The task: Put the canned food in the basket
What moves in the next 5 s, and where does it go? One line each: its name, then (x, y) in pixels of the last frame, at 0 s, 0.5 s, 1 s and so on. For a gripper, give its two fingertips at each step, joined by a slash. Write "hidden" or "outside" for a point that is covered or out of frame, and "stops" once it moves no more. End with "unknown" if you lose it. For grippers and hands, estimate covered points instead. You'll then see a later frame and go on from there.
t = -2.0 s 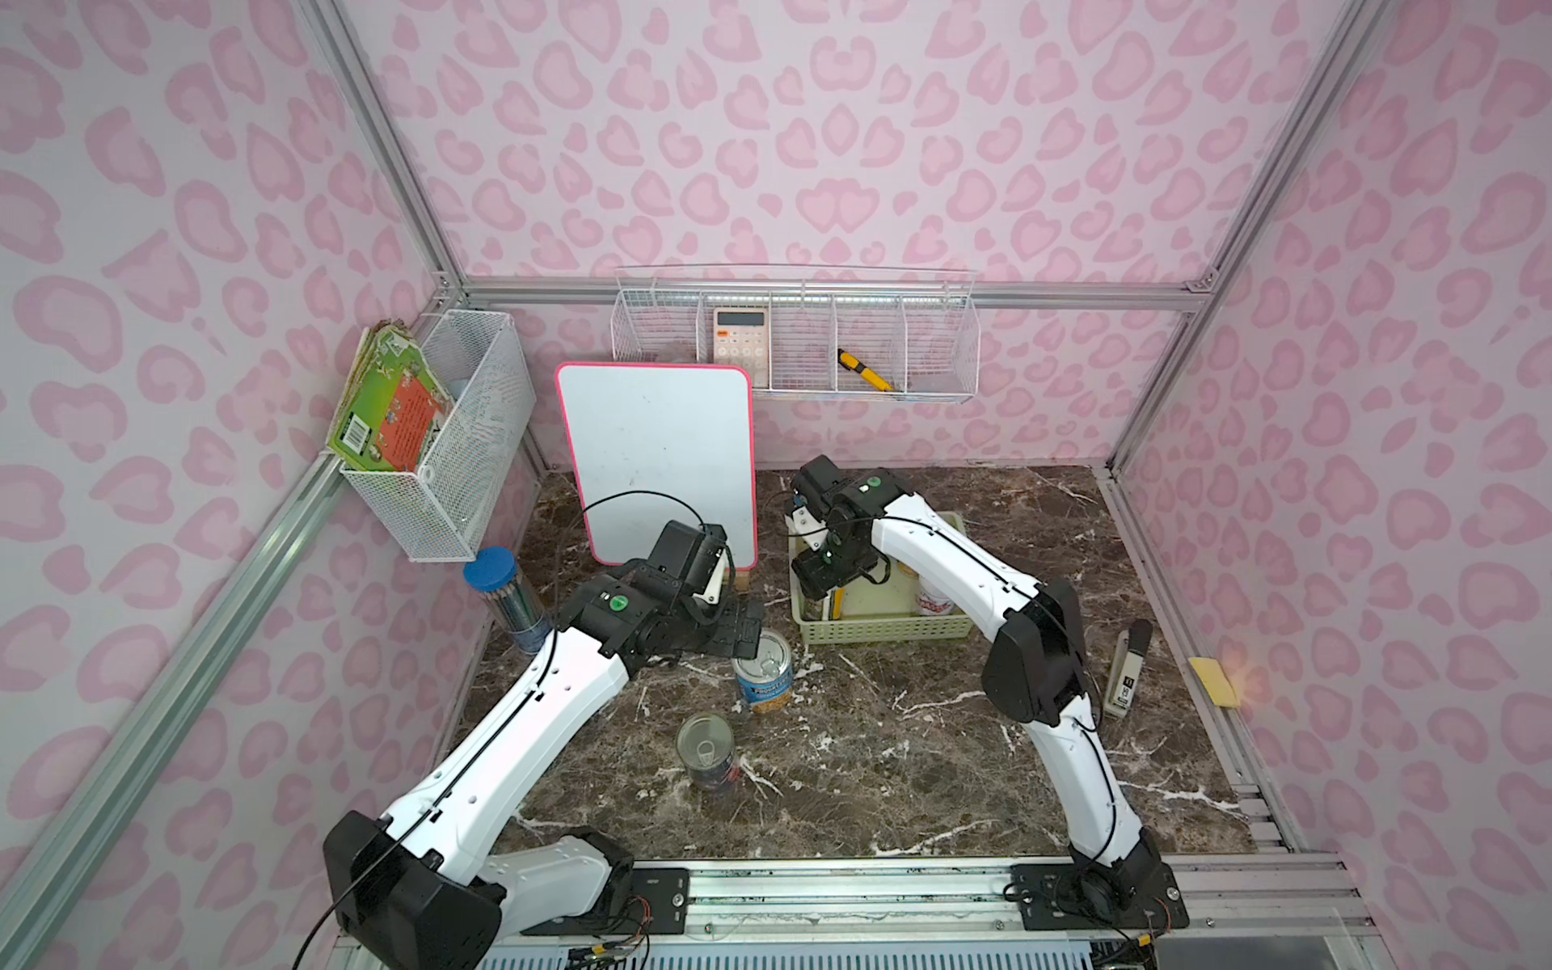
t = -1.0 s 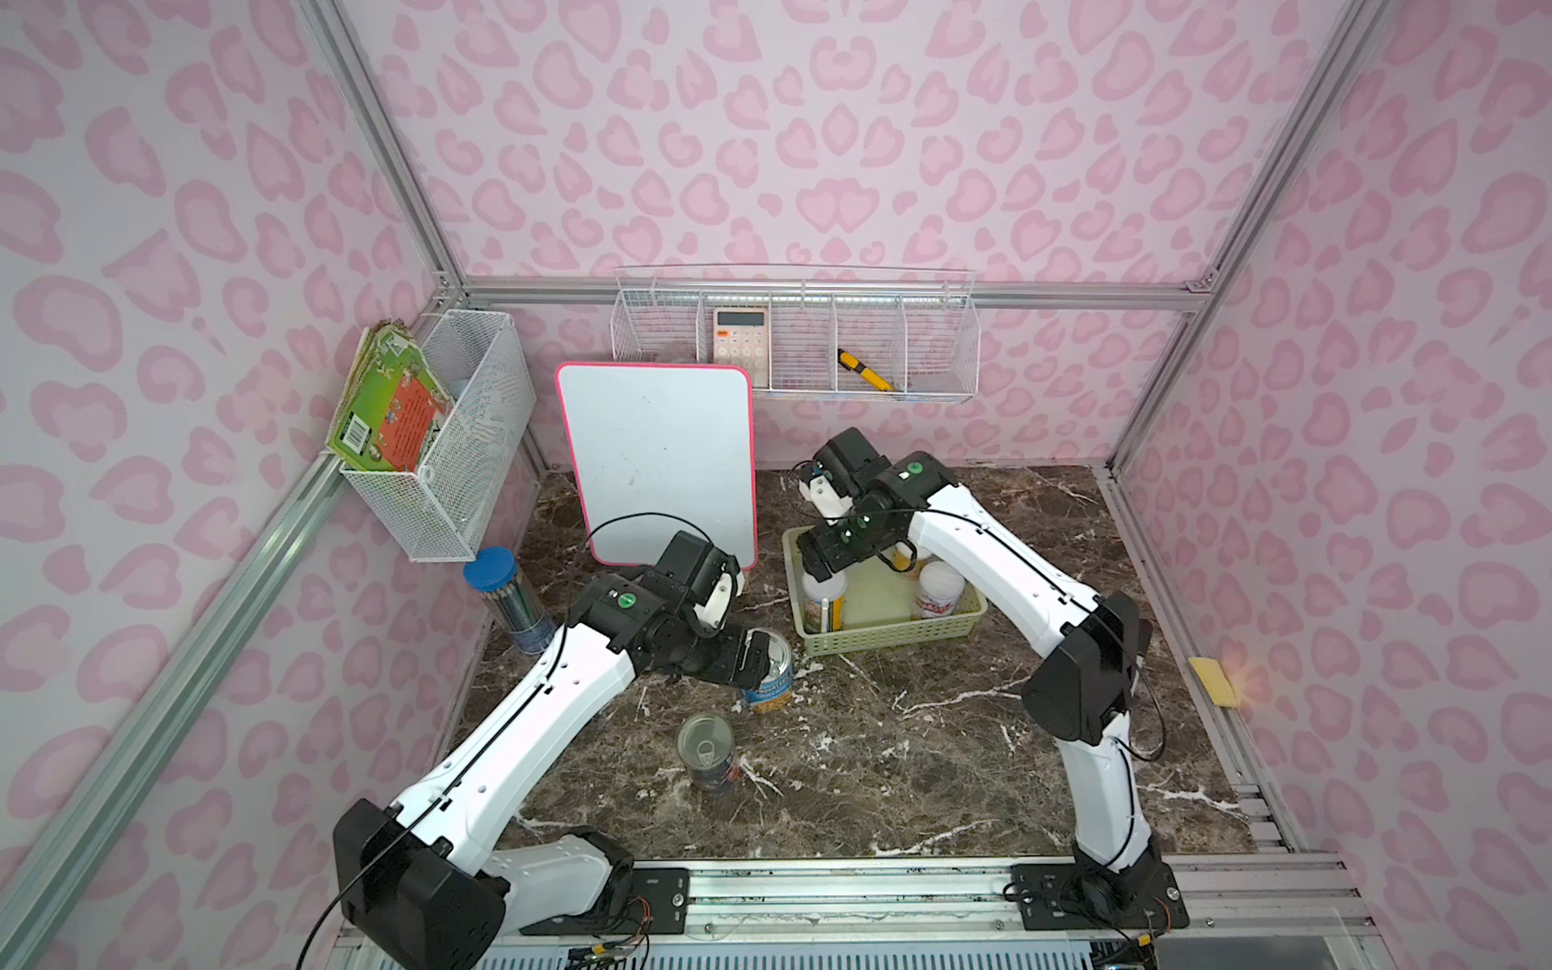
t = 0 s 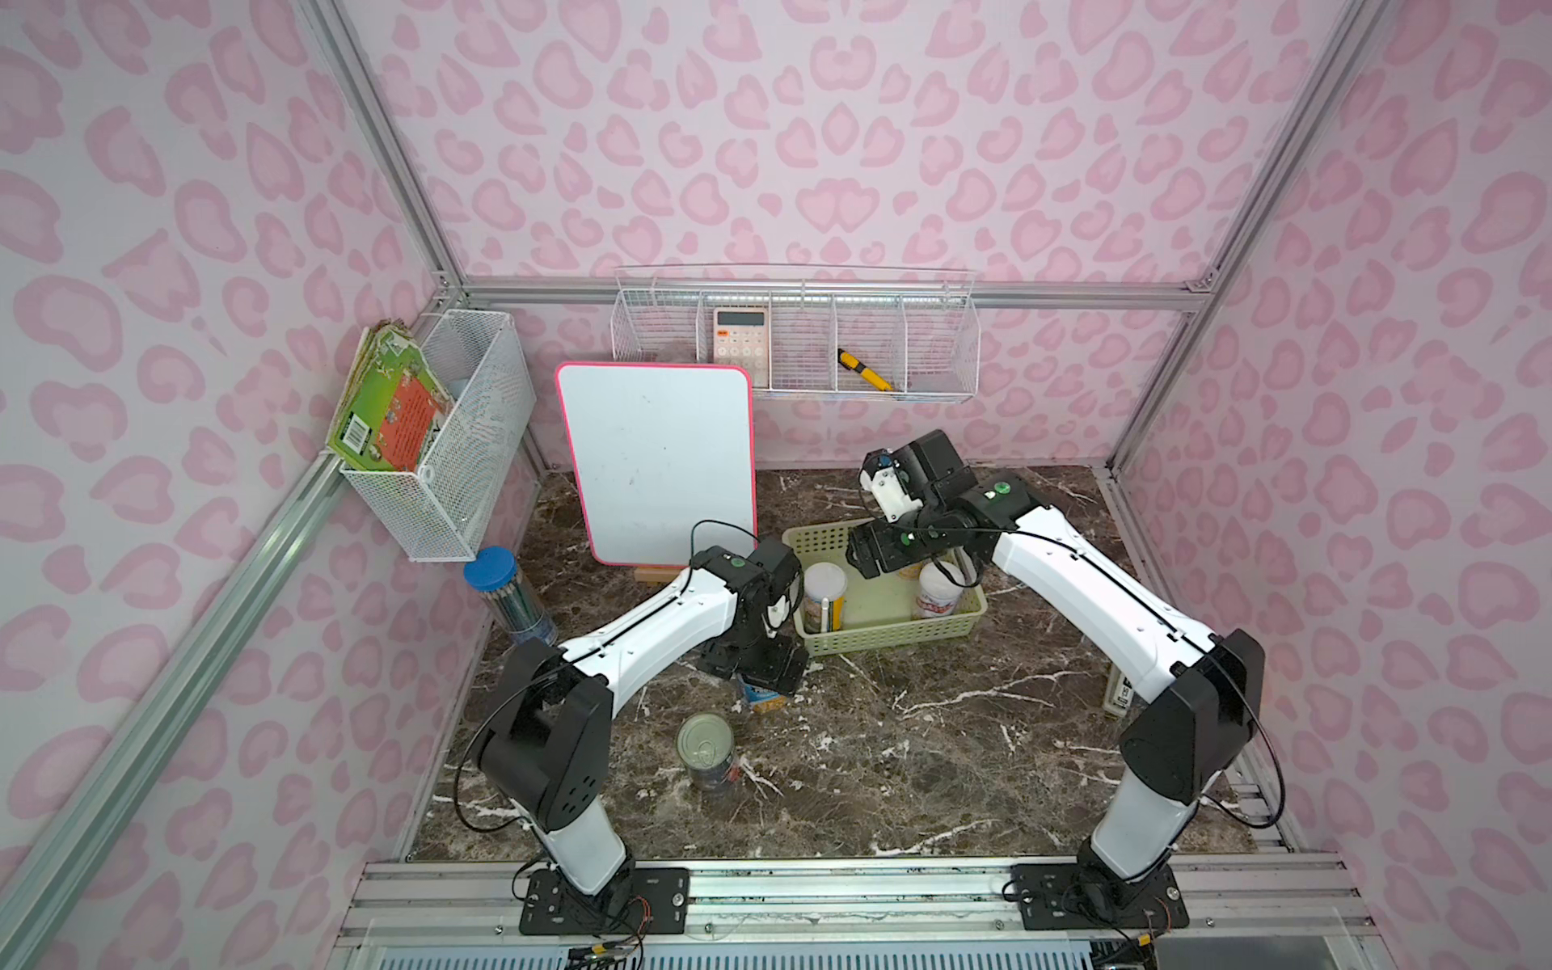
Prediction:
blue labelled can: (764, 677) (764, 677) (752, 664) (774, 591) (796, 517) (804, 532) (811, 546) stops
left gripper: (791, 694)/(742, 674) (789, 689)/(741, 671) (778, 674)/(730, 657) (798, 604)/(753, 587) (818, 533)/(777, 516) (824, 547)/(784, 530) (832, 560)/(791, 541) (836, 565)/(795, 545) (839, 565)/(797, 548) (834, 549)/(796, 530) (796, 550)/(795, 515)
right gripper: (851, 550)/(868, 577) (851, 558)/(868, 585) (861, 555)/(878, 582) (886, 561)/(902, 589) (910, 567)/(927, 596) (912, 585)/(931, 613) stops

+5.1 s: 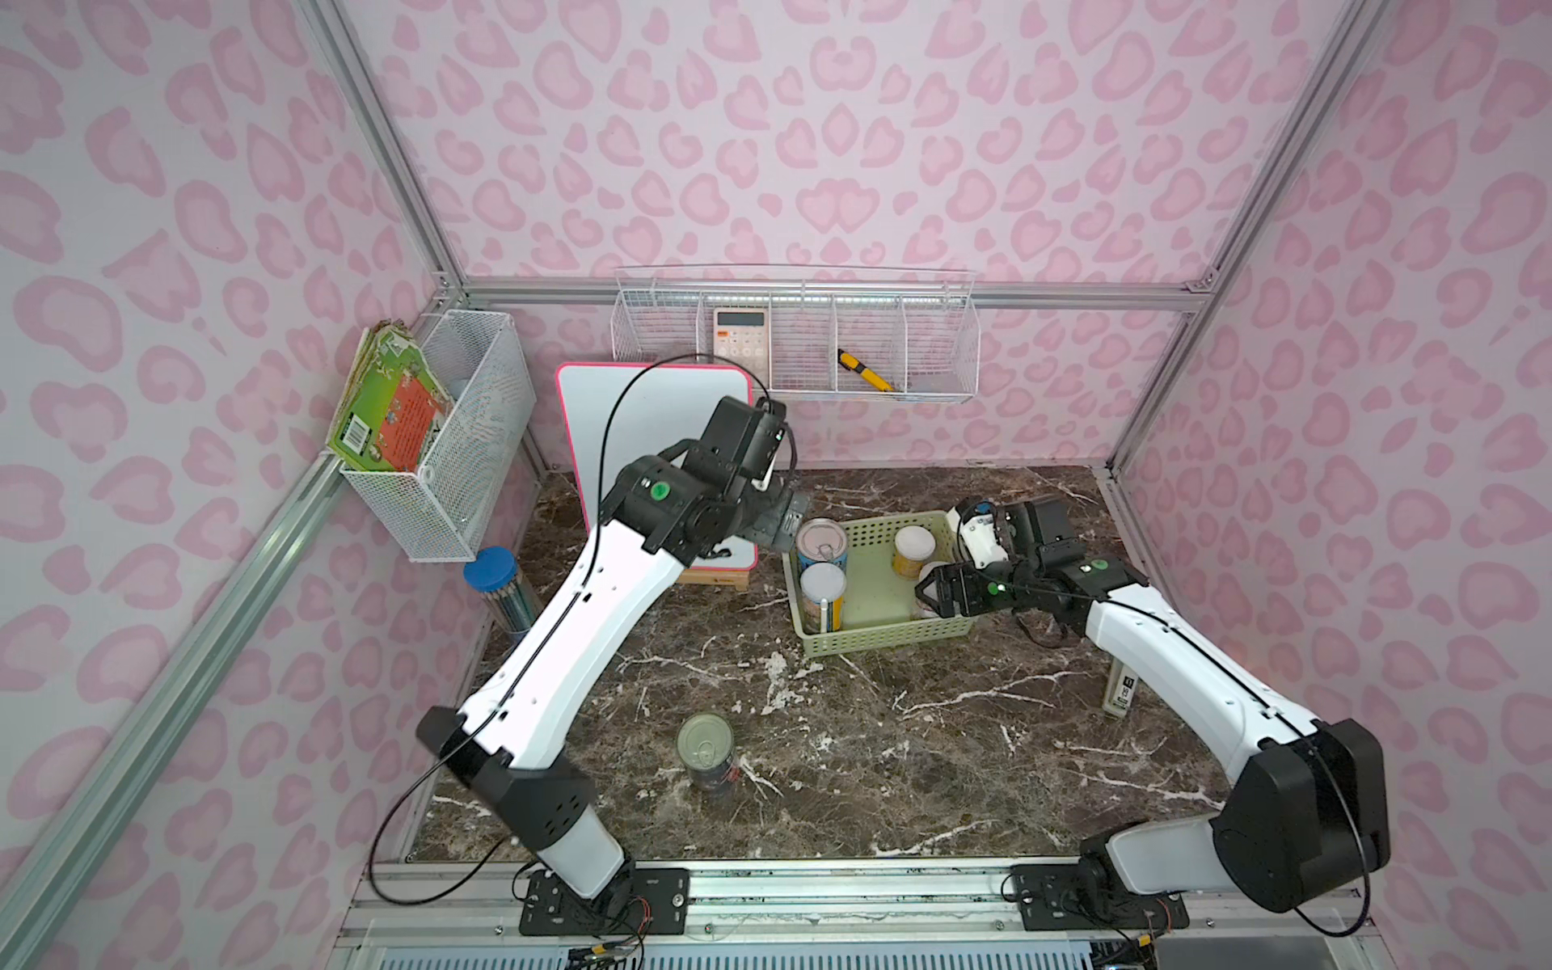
dark red can with metal top: (708, 752) (708, 752) (711, 754) (722, 754) (788, 683) (827, 640) hidden hidden hidden hidden hidden
left gripper: (783, 553)/(795, 512) (742, 747)/(686, 735) (754, 766)/(667, 757) (752, 765)/(688, 756) (796, 708)/(781, 673) (840, 654)/(840, 611) (885, 604)/(849, 580) (897, 599)/(861, 575) (889, 609)/(852, 583) (898, 610)/(861, 583) (901, 617)/(864, 592)
right gripper: (917, 589)/(936, 616) (907, 592)/(929, 618) (897, 601)/(922, 626) (901, 605)/(925, 630) (921, 592)/(943, 620) (943, 586)/(961, 616) (965, 589)/(982, 621) (968, 597)/(985, 630) stops

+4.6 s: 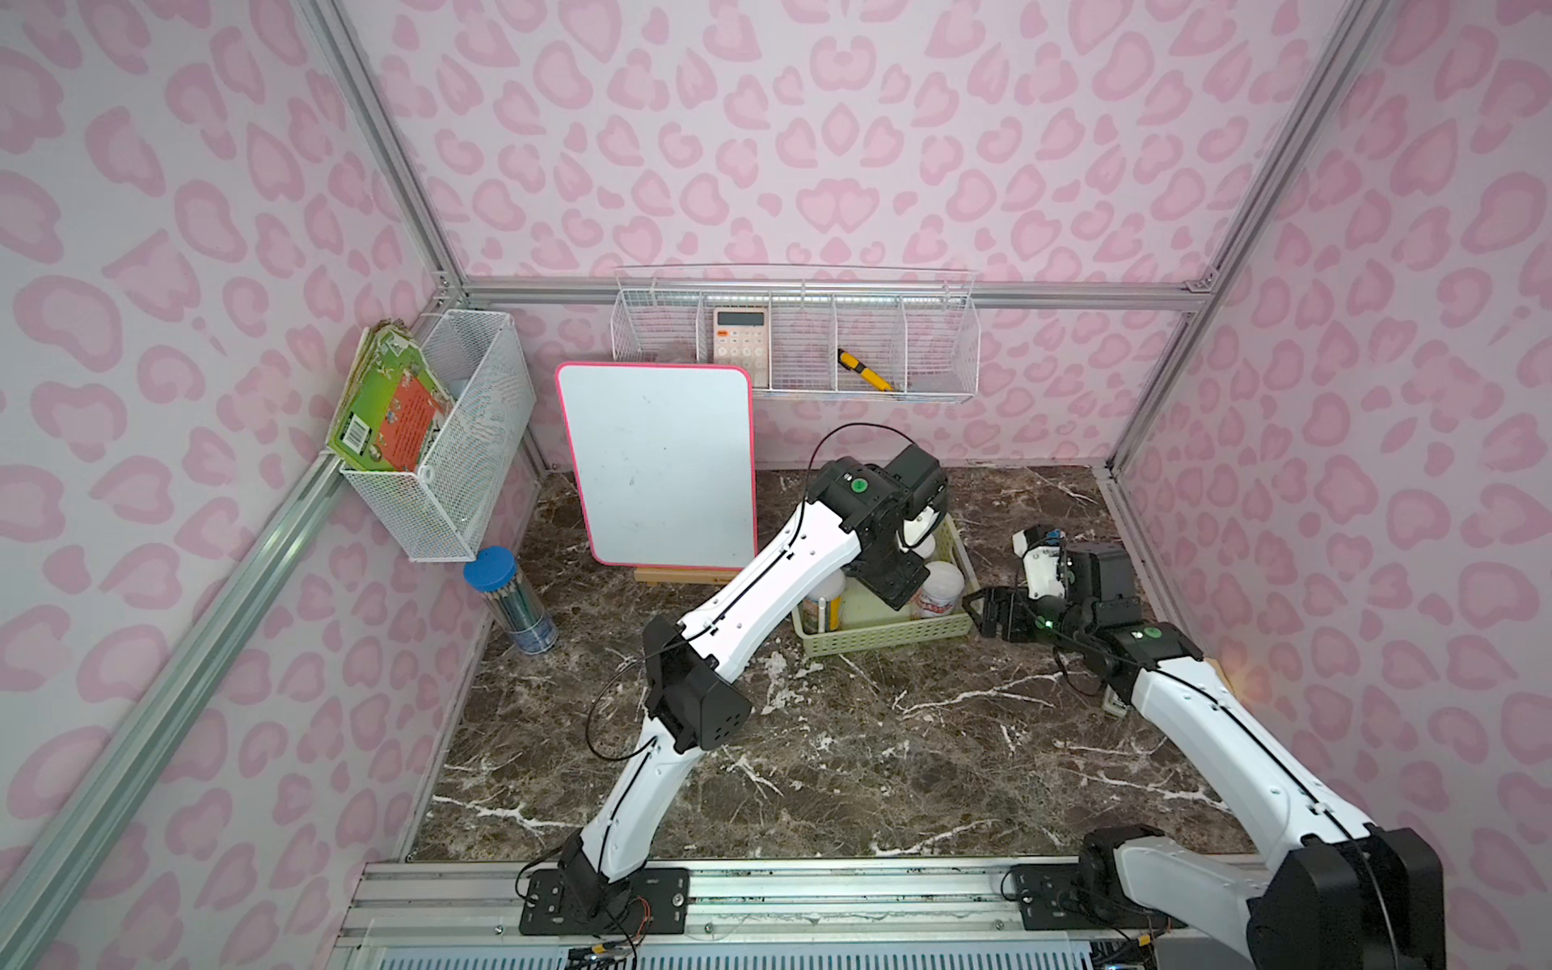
left gripper: (902, 609)/(866, 582) (900, 619)/(864, 594) (896, 627)/(861, 600) (895, 630)/(861, 603) (904, 635)/(863, 602) (916, 625)/(871, 594) (865, 619)/(843, 587) (779, 639)/(788, 601) (785, 654)/(791, 624) (797, 654)/(804, 628) (792, 659)/(802, 633)
right gripper: (965, 601)/(982, 635) (963, 603)/(982, 637) (961, 606)/(980, 640) (960, 608)/(980, 642) (959, 609)/(980, 643) (964, 598)/(983, 635) (976, 581)/(992, 614) (977, 576)/(989, 598) (965, 593)/(975, 613) (963, 602)/(973, 621) (955, 617)/(964, 636)

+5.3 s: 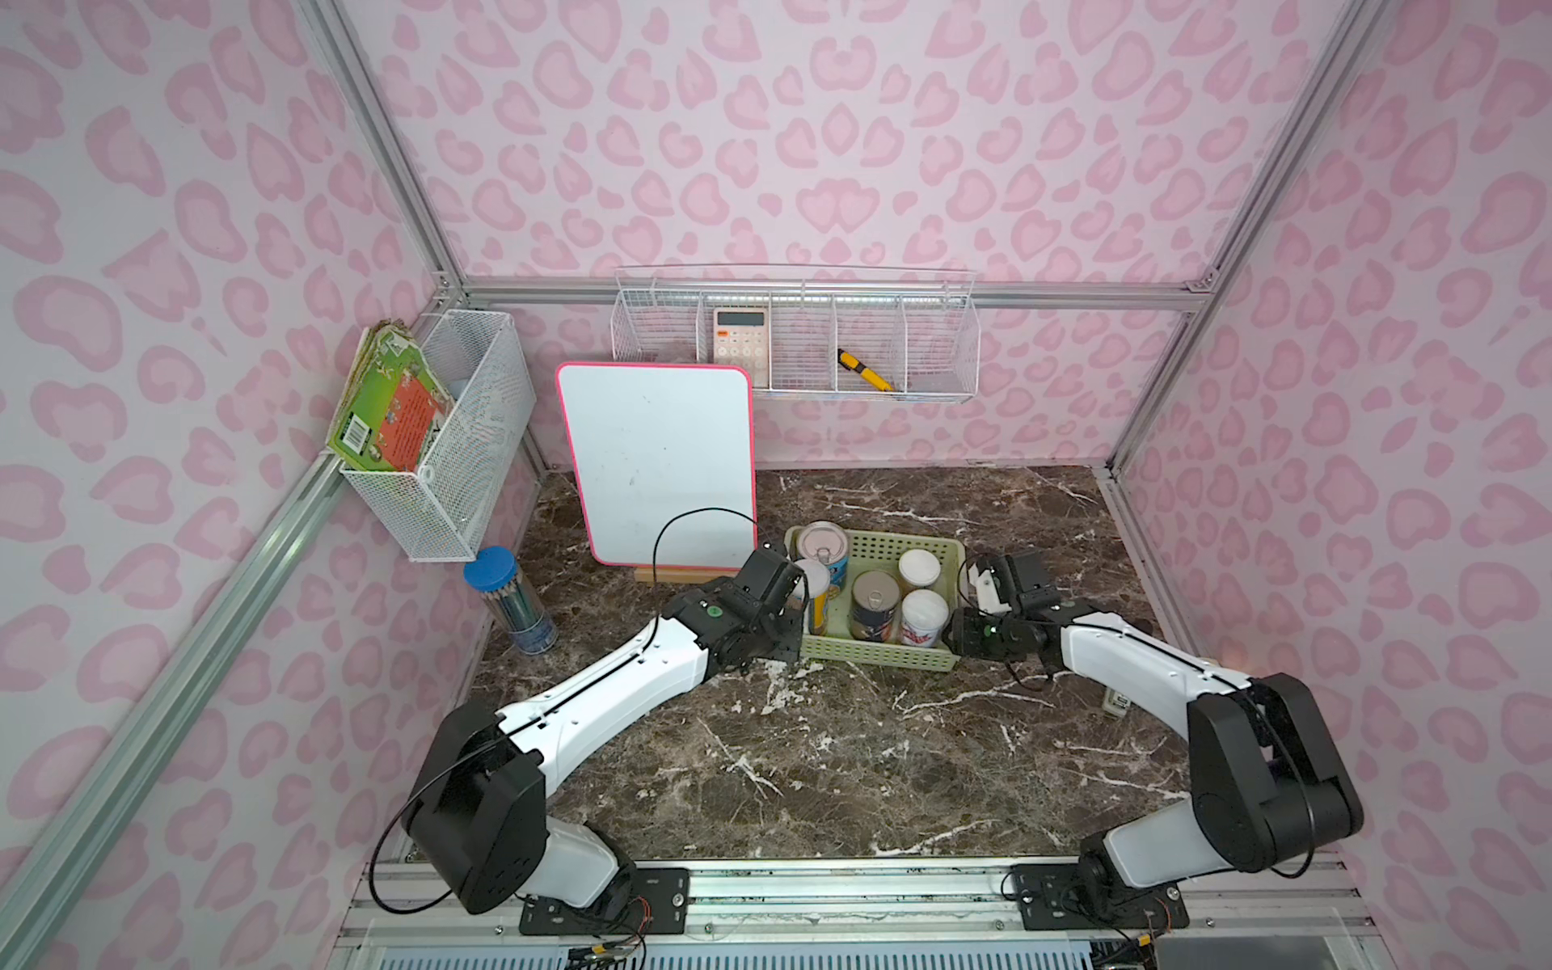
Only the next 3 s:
left gripper: (788, 662)/(798, 638) (736, 646)/(707, 637) (684, 631)/(616, 636) (647, 618)/(549, 634) (663, 618)/(571, 628) (656, 614)/(563, 625) (652, 611)/(558, 623)
right gripper: (948, 633)/(955, 652) (986, 629)/(1026, 650) (1024, 626)/(1097, 647) (1053, 625)/(1152, 644) (1044, 627)/(1144, 638) (1037, 610)/(1141, 626) (1033, 599)/(1140, 618)

